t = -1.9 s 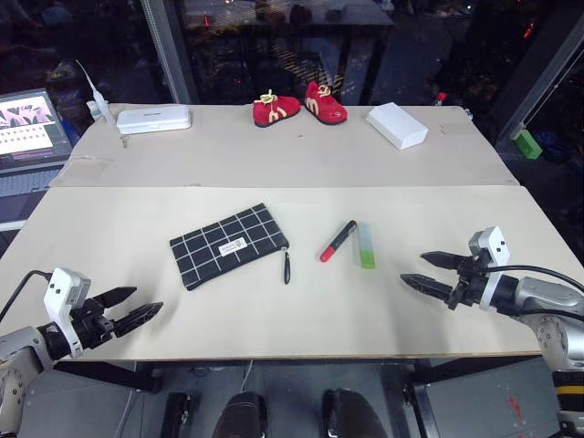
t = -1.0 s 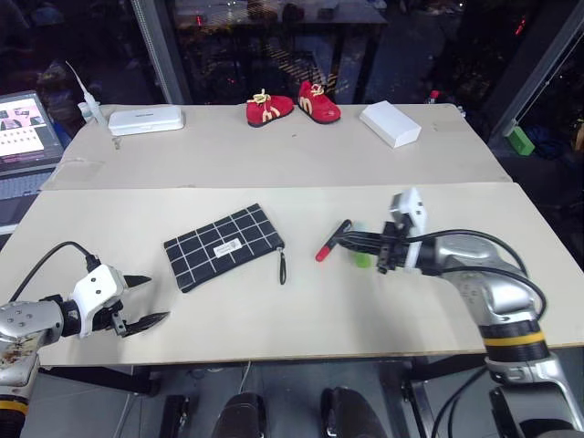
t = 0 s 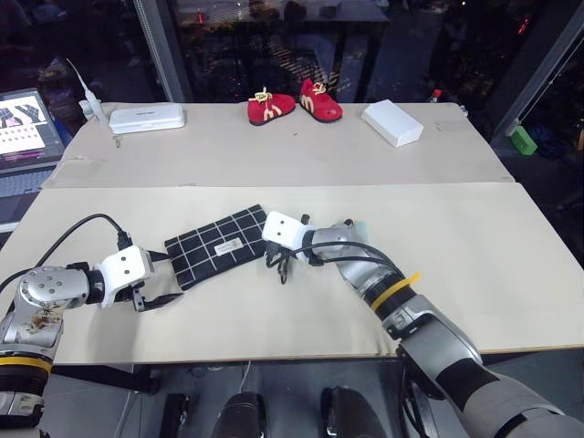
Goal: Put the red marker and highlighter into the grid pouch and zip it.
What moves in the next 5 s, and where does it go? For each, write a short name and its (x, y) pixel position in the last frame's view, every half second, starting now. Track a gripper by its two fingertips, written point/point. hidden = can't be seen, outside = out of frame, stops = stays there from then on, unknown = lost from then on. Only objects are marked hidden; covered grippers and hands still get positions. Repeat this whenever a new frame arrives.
black grid pouch: (224, 246) (226, 246) (227, 245) (225, 244) (229, 243) (229, 241) (230, 240) (231, 238) (234, 227) (240, 207) (245, 209)
left gripper: (173, 256)/(184, 294) (189, 244)/(200, 284) (197, 237)/(207, 278) (185, 241)/(194, 281) (188, 241)/(198, 275) (195, 250)/(201, 271) (201, 258)/(204, 267) (205, 258)/(207, 263) (205, 246)/(207, 250) (204, 221)/(205, 225) (208, 222)/(210, 225)
right gripper: (266, 245)/(269, 239) (268, 249)/(270, 243) (268, 251)/(271, 245) (269, 251)/(272, 245) (271, 250)/(274, 244) (272, 250)/(275, 244) (273, 249)/(275, 244) (273, 247)/(276, 240) (275, 238)/(284, 225) (296, 221)/(310, 208) (290, 219)/(300, 210)

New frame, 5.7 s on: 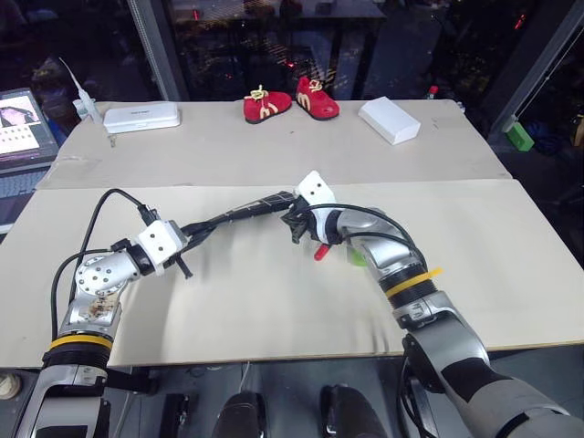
black grid pouch: (251, 211) (245, 209) (252, 213) (260, 214) (271, 223) stops
green highlighter: (363, 245) hidden hidden hidden (363, 245) (363, 245) (363, 245) (363, 245) (363, 245) (369, 242) (367, 218)
left gripper: (214, 223)/(216, 226) (220, 220)/(222, 224) (227, 221)/(229, 224) (232, 221)/(234, 224) (232, 231)/(234, 235) stops
right gripper: (282, 217)/(286, 214) (258, 214)/(261, 211) (244, 225)/(246, 222) (233, 244)/(242, 222) (304, 243)/(312, 218) (355, 237)/(376, 227) (348, 239)/(370, 233) (346, 241)/(368, 237) (349, 244)/(368, 242) (359, 243)/(372, 241) (359, 222)/(370, 216)

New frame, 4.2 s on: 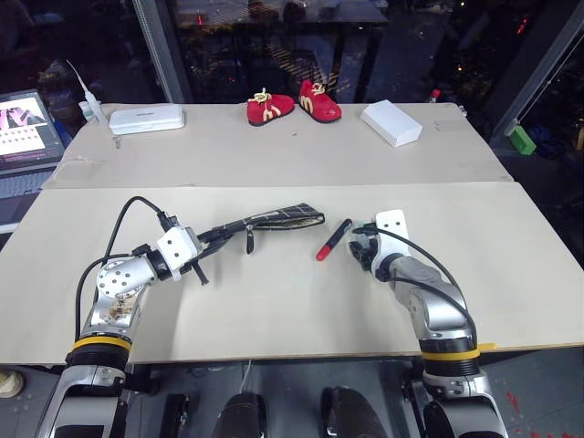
green highlighter: (363, 245) (372, 240) (364, 203) (344, 229) (337, 226) (311, 225) (296, 227) (281, 228) (270, 227) (267, 226) (264, 224)
right gripper: (350, 245)/(367, 243) (364, 243)/(375, 240) (355, 209)/(367, 201) (339, 237)/(347, 224) (330, 235)/(339, 220) (306, 232)/(313, 218) (301, 235)/(311, 213) (297, 239)/(308, 208) (303, 237)/(321, 206) (317, 233)/(339, 210) (331, 229)/(357, 213)

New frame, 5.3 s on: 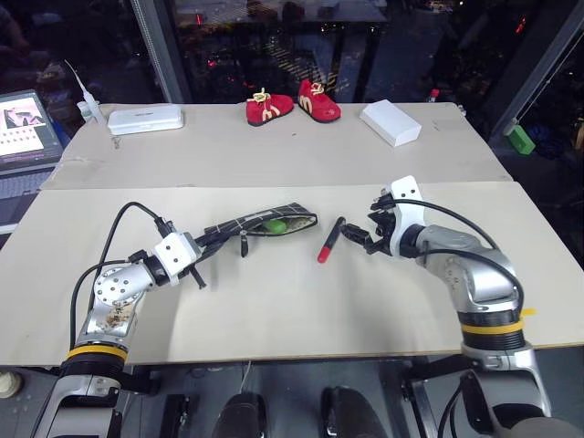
red and black marker: (331, 240) (331, 240) (330, 241) (330, 242) (343, 233) (378, 186) (338, 206) (297, 225) hidden hidden hidden
green highlighter: (262, 224) (260, 222) (262, 223) (264, 223) (266, 222) (269, 221) (273, 223) (276, 224) hidden hidden hidden
left gripper: (227, 234)/(229, 237) (227, 234)/(228, 237) (227, 234)/(229, 238) (229, 234)/(231, 237) (230, 231)/(232, 234) (234, 228)/(235, 232) stops
right gripper: (339, 227)/(368, 215) (327, 229)/(355, 225) (325, 235)/(345, 234) (323, 241)/(334, 240) (339, 237)/(348, 235) (379, 197)/(386, 190) (338, 214)/(343, 206) (297, 230)/(299, 222) (276, 228)/(278, 220) (259, 230)/(262, 220) (265, 241)/(274, 221)

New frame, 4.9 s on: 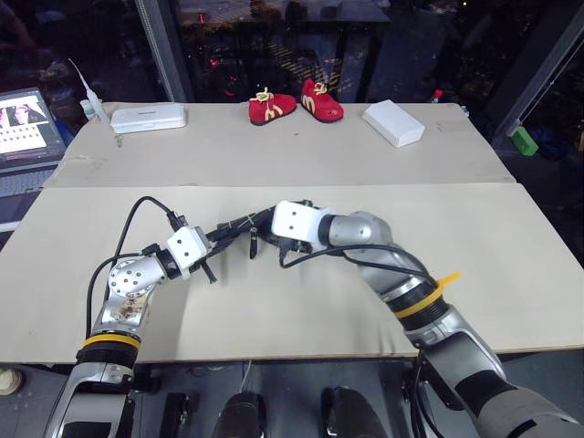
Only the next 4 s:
black grid pouch: (272, 224) (272, 225) (270, 223) (269, 220) (272, 220) (283, 218) (277, 220) (292, 235) (316, 257)
left gripper: (238, 229)/(240, 233) (238, 229)/(240, 233) (236, 230)/(238, 234) (237, 230)/(239, 234) (240, 229)/(242, 233) (243, 229)/(245, 233) (240, 228)/(242, 232) (254, 238)/(259, 251) (275, 256)/(283, 282)
right gripper: (258, 235)/(266, 217) (290, 261)/(304, 237) (261, 253)/(283, 238) (234, 240)/(255, 226) (246, 233)/(250, 230) (312, 227)/(315, 225) (333, 228)/(342, 222) (345, 252)/(360, 241) (382, 273)/(395, 258)

